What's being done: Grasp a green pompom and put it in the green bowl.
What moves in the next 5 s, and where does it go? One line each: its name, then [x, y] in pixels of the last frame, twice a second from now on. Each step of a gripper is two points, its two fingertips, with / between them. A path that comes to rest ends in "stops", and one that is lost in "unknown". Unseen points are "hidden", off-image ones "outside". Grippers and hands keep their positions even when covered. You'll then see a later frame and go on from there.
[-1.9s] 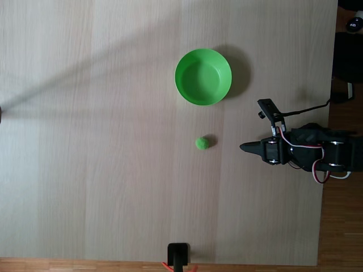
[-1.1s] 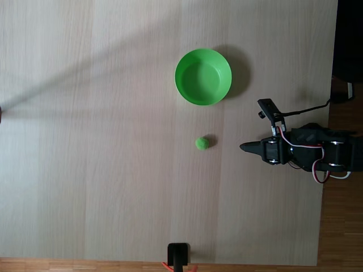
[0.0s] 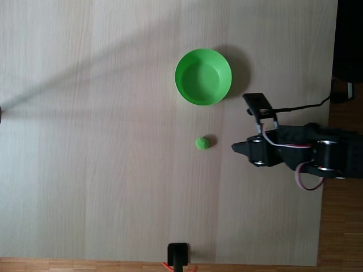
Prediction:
green pompom: [202, 143] [202, 143] [202, 143] [202, 143] [202, 143] [202, 143] [202, 143] [202, 143] hidden hidden [210, 114]
gripper: [234, 144]/[233, 144] [218, 143]/[217, 143] [207, 142]/[198, 143] [209, 149]/[191, 153] [209, 148]/[191, 152] [213, 143]/[195, 146] [215, 141]/[197, 143] [216, 138]/[198, 140] [216, 138]/[209, 139] [214, 138]/[212, 138] [208, 112]/[206, 112]

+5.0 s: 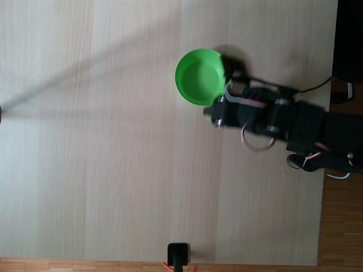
green pompom: [210, 114] [217, 84] [201, 76] [196, 76] stops
gripper: [208, 112]/[206, 112] [220, 80]/[217, 78] [222, 78]/[202, 69] [225, 93]/[218, 91] [257, 133]/[257, 133] [267, 150]/[267, 150] [250, 147]/[250, 147] [246, 146]/[246, 146] stops

